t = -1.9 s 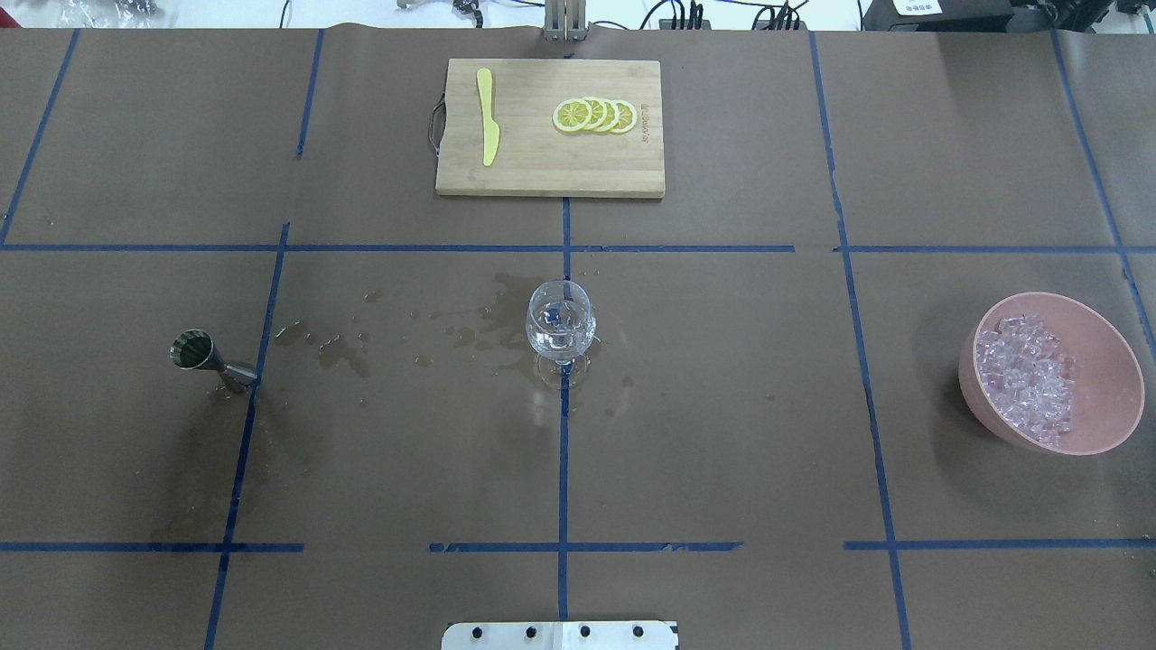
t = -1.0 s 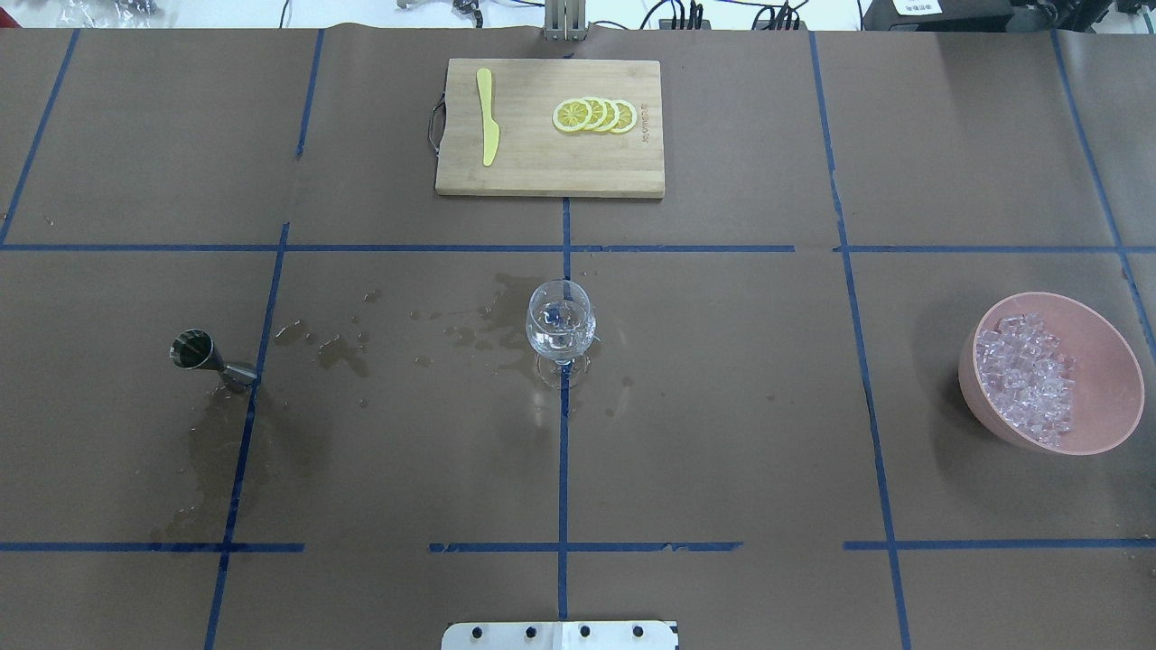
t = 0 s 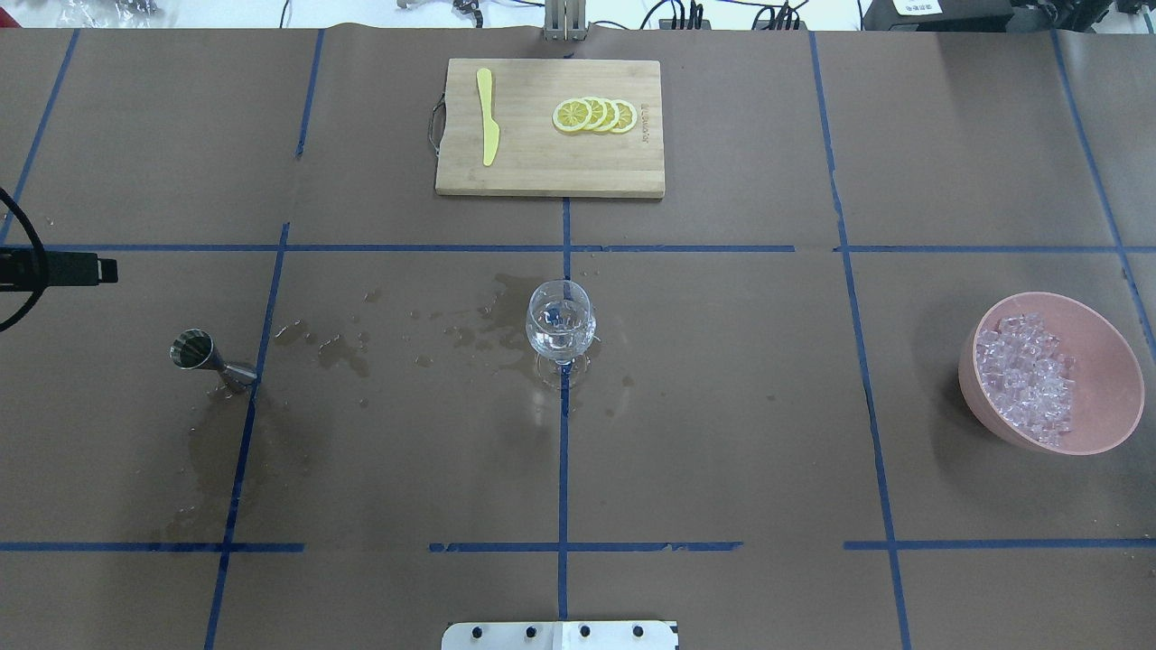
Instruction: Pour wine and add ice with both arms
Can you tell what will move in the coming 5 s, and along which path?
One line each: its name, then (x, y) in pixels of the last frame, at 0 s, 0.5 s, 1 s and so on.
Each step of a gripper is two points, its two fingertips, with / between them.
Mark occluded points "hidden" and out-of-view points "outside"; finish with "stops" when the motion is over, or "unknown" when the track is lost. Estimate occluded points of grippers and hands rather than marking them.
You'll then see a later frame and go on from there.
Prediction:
robot's left gripper: (31, 271)/(114, 271) (88, 345)/(171, 341) (121, 431)/(207, 418) (124, 444)/(209, 426) (159, 435)/(237, 415) (174, 417)/(249, 401) (169, 403)/(244, 390) (183, 379)/(255, 365) (178, 347)/(245, 331) (199, 344)/(263, 329) (199, 345)/(263, 330)
robot's right gripper: outside outside outside outside outside (1124, 225)/outside (1101, 236)/outside (1091, 241)/outside stops

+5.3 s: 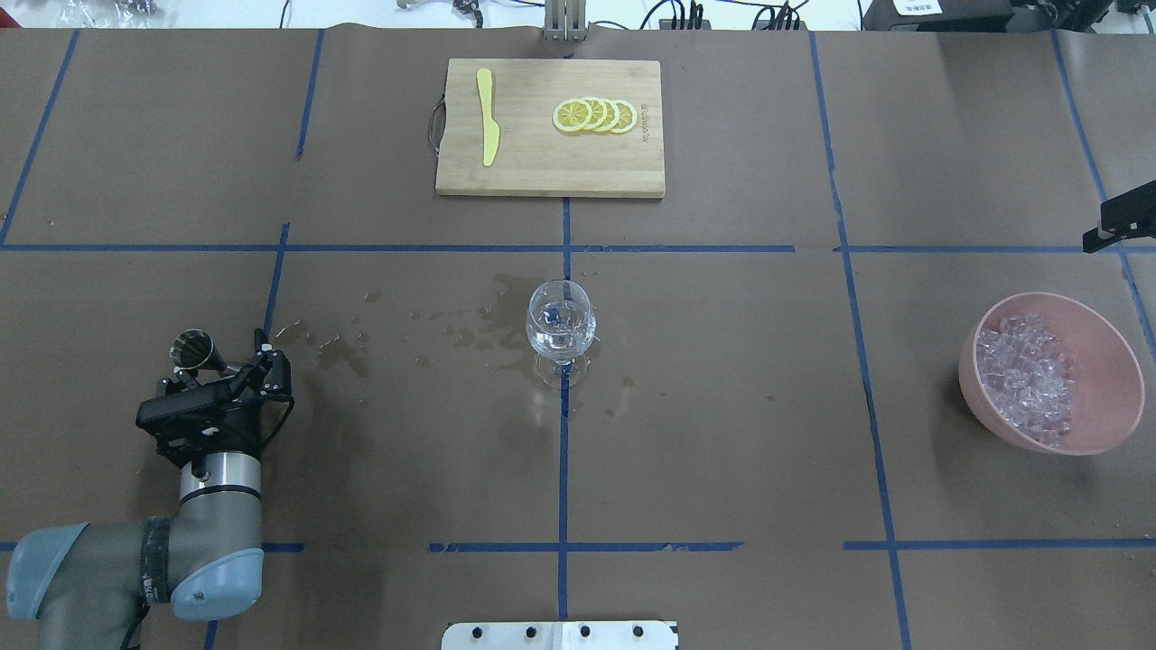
steel jigger: (209, 361) (209, 361) (209, 361) (209, 361) (209, 361) (208, 359) (200, 351) (214, 329) (257, 289) (292, 249) (337, 232)
robot's left gripper: (196, 346)/(260, 332) (194, 347)/(253, 333) (194, 344)/(245, 332) (197, 344)/(238, 334) (205, 347)/(239, 339) (211, 348)/(234, 343) (208, 336)/(225, 332) (222, 316)/(239, 312) (276, 274)/(295, 271) (299, 233)/(318, 231) (344, 203)/(365, 204)

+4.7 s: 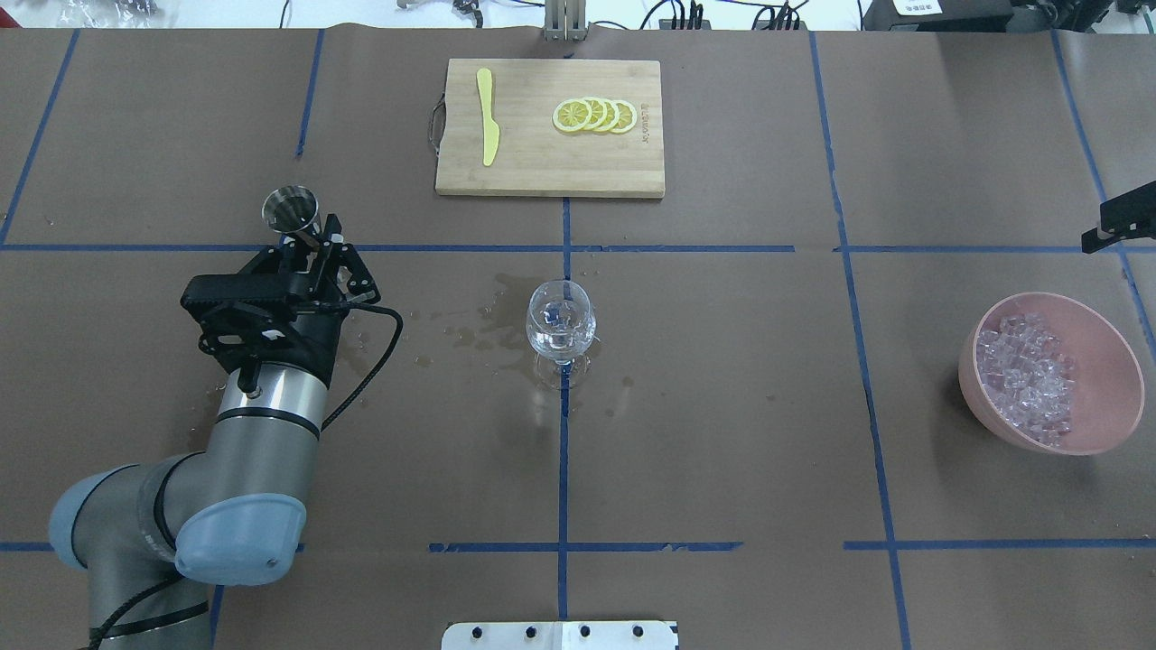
steel jigger: (305, 231) (364, 233) (423, 235) (459, 236) (472, 234) (484, 232) (492, 237) (498, 248) (500, 260) (496, 261) (488, 257)
robot's left gripper: (314, 218)/(334, 217) (373, 206)/(393, 208) (424, 215)/(444, 220) (461, 225)/(479, 231) (464, 220)/(482, 229) (475, 208)/(492, 220) (482, 217)/(497, 229) (485, 222)/(498, 235) (490, 235)/(502, 248) (488, 227)/(498, 241) (485, 222)/(491, 236)

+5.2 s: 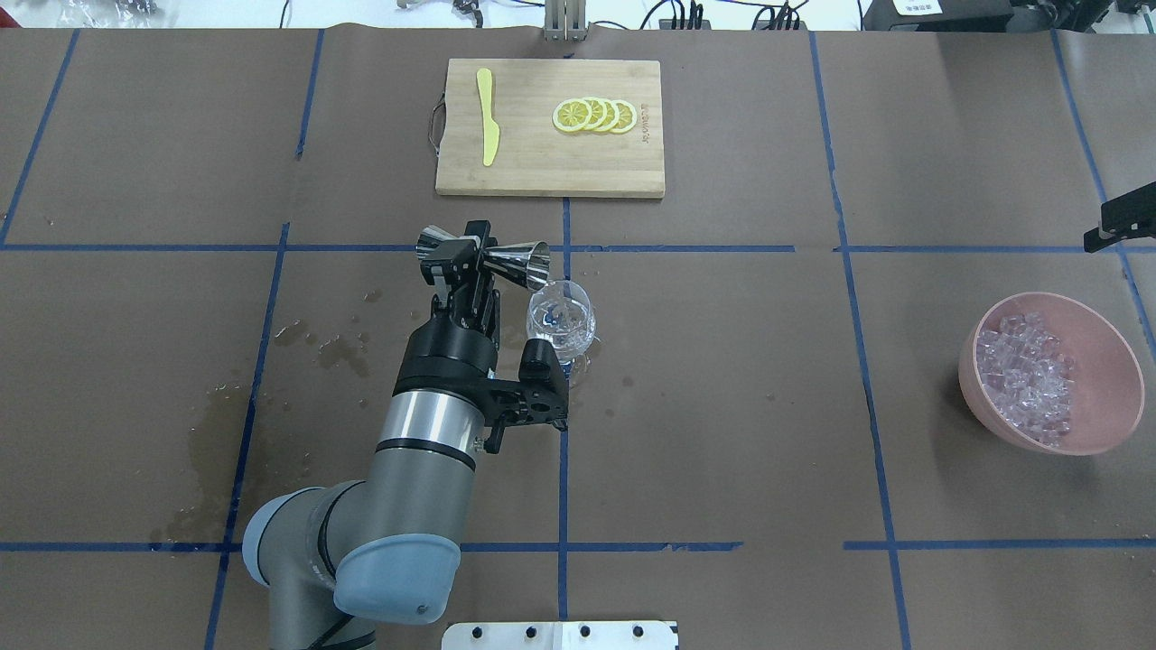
steel jigger: (486, 256) (481, 264) (482, 267) (480, 264) (478, 258) (486, 255) (479, 226) (446, 211) (387, 209) (309, 220) (263, 226)
robot's left gripper: (482, 221)/(488, 235) (479, 225)/(483, 239) (480, 229)/(482, 242) (480, 223)/(485, 236) (465, 222)/(479, 234) (477, 225)/(495, 236) (475, 192)/(495, 203) (453, 185)/(473, 194) (391, 188)/(412, 195) (319, 203)/(339, 209) (265, 211)/(286, 217)
robot's right gripper: (1090, 243)/outside (1090, 243)/outside (1090, 243)/outside (1090, 243)/outside (1092, 242)/outside (1094, 240)/outside (1085, 266)/outside (1052, 304)/(1128, 309) (1026, 338)/(1101, 338) (1027, 369)/(1102, 367) (1029, 386)/(1099, 383)

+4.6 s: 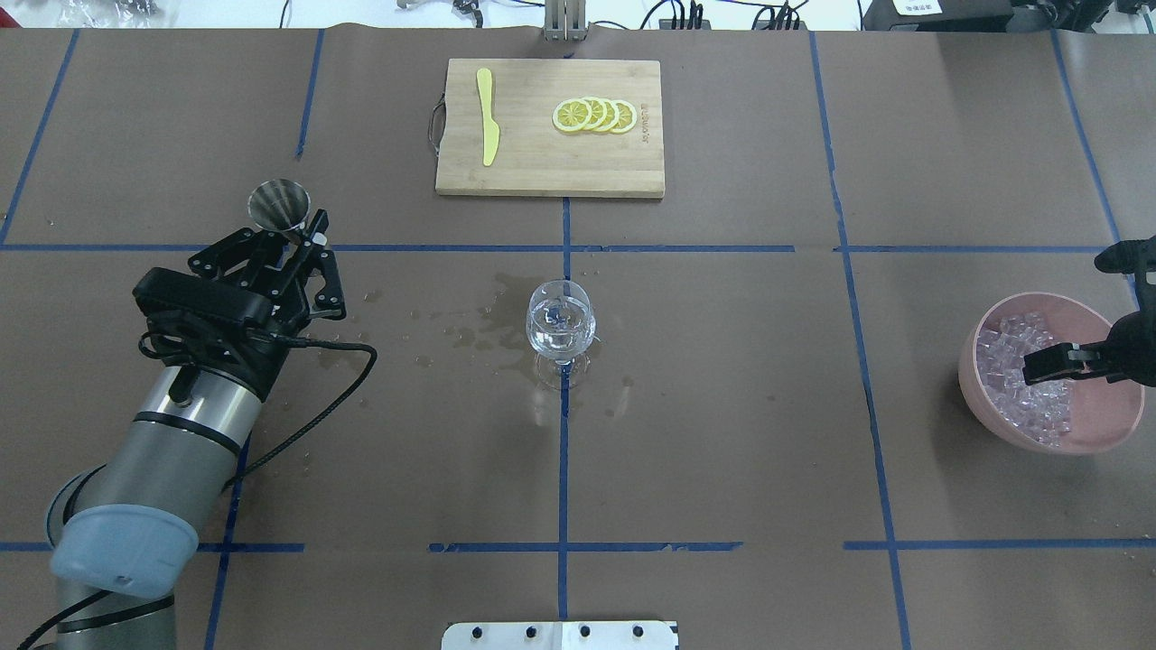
steel jigger: (293, 222) (255, 227) (246, 229) (236, 235) (212, 254) (204, 279) (195, 305) (194, 334) (197, 361) (197, 367) (201, 369)
clear ice cube: (1035, 385) (1035, 385) (1035, 385) (1034, 381) (1028, 364) (1016, 341) (1004, 318) (987, 297) (968, 278) (952, 263) (940, 252)
robot's left gripper: (302, 206)/(323, 211) (262, 211)/(283, 217) (254, 212)/(275, 218) (246, 216)/(267, 222) (224, 240)/(244, 244) (211, 266)/(230, 269) (195, 280)/(213, 281) (214, 324)/(230, 325) (210, 344)/(226, 344) stops
robot's right gripper: (1029, 374)/(1104, 371) (1028, 387)/(1097, 384) (1032, 388)/(1070, 386) (1034, 386)/(1050, 385) (1033, 363)/(1049, 362) (1036, 335)/(1052, 334) (1015, 316)/(1031, 316) (988, 294)/(1003, 295) (970, 278)/(985, 279) (955, 263)/(970, 265) (943, 253)/(958, 255)

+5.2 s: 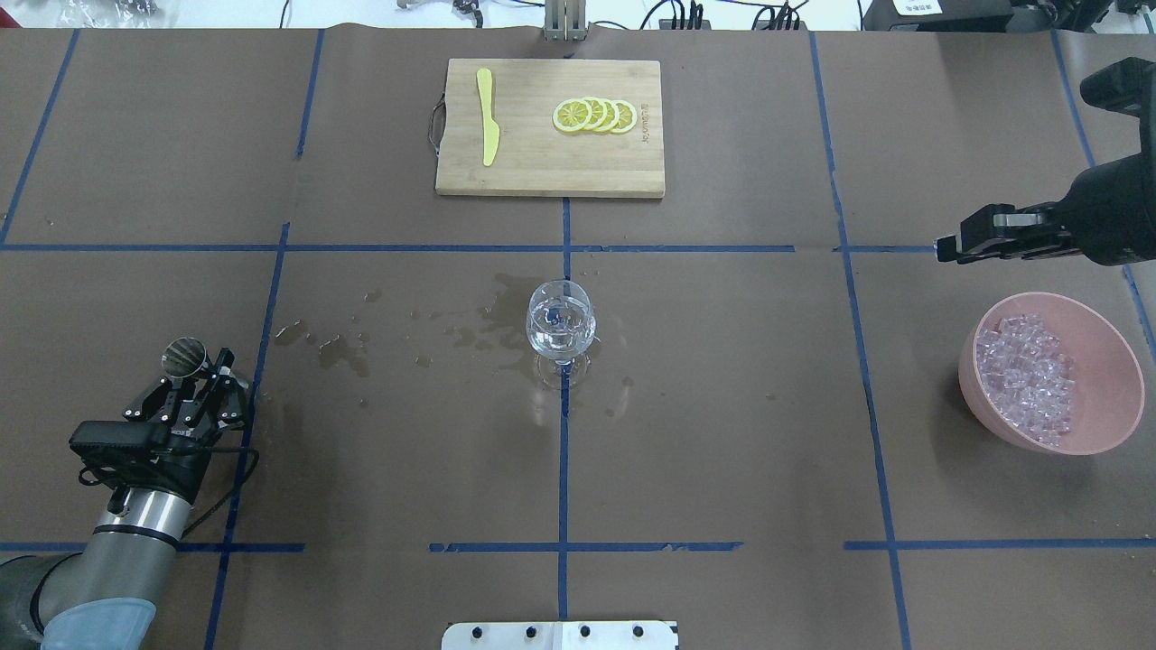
clear ice cube: (937, 249) (903, 238) (886, 234) (873, 233) (866, 232) (842, 228) (754, 234) (668, 243) (606, 257) (563, 279) (544, 290)
robot's left gripper: (207, 350)/(229, 350) (203, 351)/(234, 352) (188, 361)/(251, 363) (177, 379)/(246, 383) (163, 403)/(232, 412) (163, 436)/(230, 447) (145, 465)/(213, 480) (130, 499)/(203, 518) (117, 534)/(196, 554) (100, 544)/(184, 565) (86, 521)/(170, 544)
robot's right gripper: (939, 250)/(954, 252) (906, 238)/(921, 241) (882, 236)/(897, 238) (877, 233)/(891, 236) (872, 233)/(886, 236) (846, 229)/(861, 231) (768, 230)/(783, 231) (670, 245)/(687, 247) (608, 258)/(624, 259) (573, 281)/(590, 281) (552, 295)/(569, 295)

